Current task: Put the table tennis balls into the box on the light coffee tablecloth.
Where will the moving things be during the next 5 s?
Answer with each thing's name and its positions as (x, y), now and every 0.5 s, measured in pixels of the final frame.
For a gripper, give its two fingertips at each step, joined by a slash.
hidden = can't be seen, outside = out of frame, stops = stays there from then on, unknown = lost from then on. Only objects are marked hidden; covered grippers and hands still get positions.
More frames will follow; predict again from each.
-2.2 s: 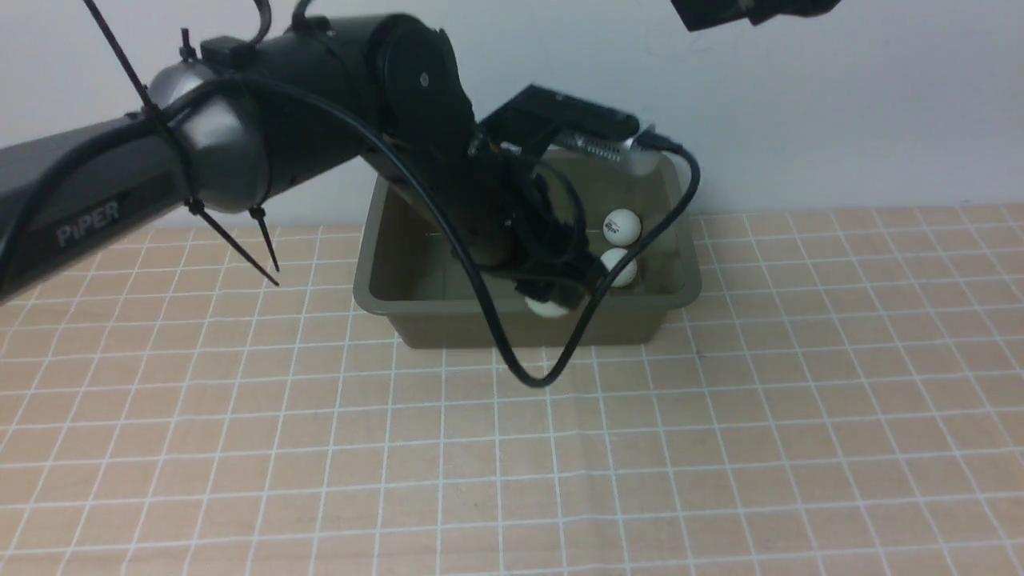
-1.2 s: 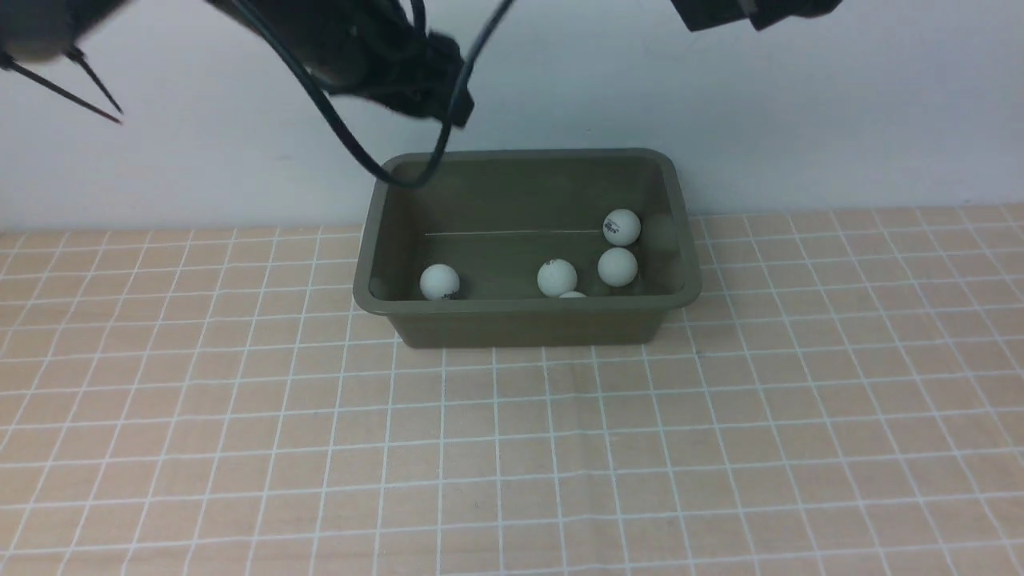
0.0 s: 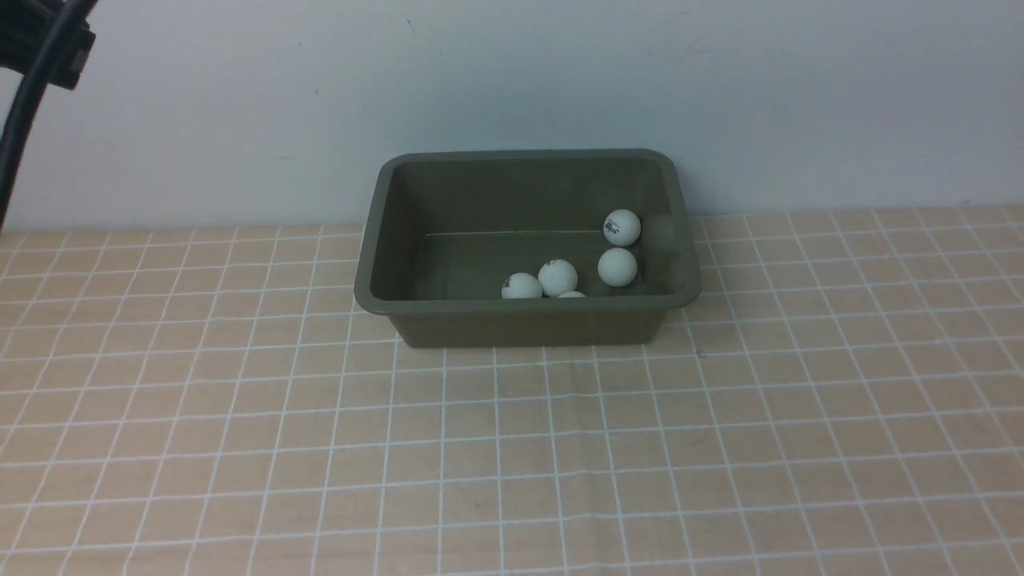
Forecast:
robot's left gripper: (71, 45)/(71, 45) (94, 11)/(94, 11) (129, 17)/(129, 17) (152, 60)/(152, 60) (178, 84)/(178, 84) (185, 85)/(185, 85) (202, 87)/(202, 87) (212, 56)/(212, 56) (230, 35)/(230, 35) (64, 51)/(64, 51) outside
robot's right gripper: outside outside outside outside outside (970, 398)/(970, 398) (930, 505)/(931, 505) (927, 560)/(927, 560) outside outside outside

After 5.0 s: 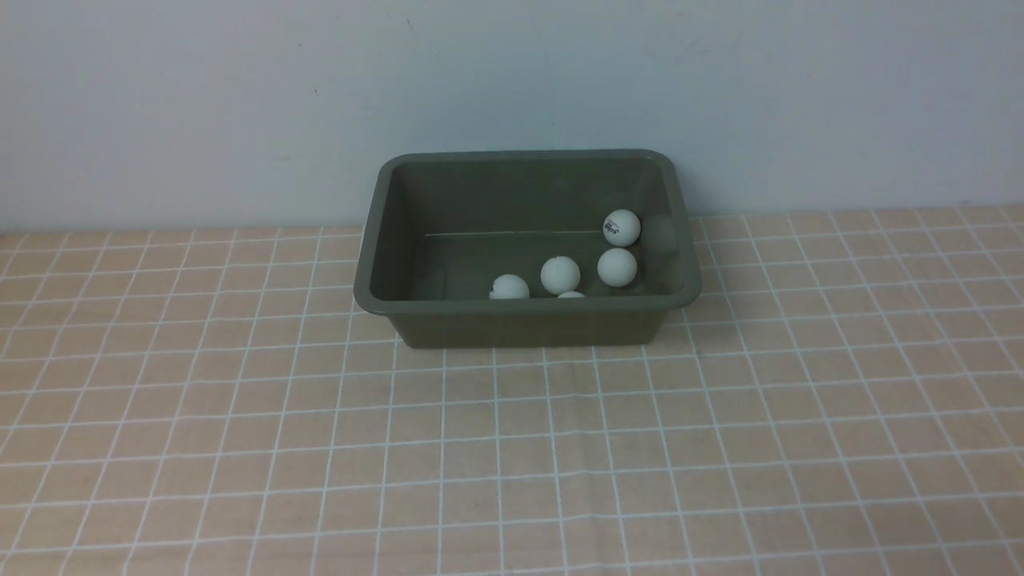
robot's left gripper: outside (25, 558)/(25, 558) outside outside outside stops
robot's right gripper: outside outside outside outside outside outside (986, 569)/(986, 569) outside outside outside outside

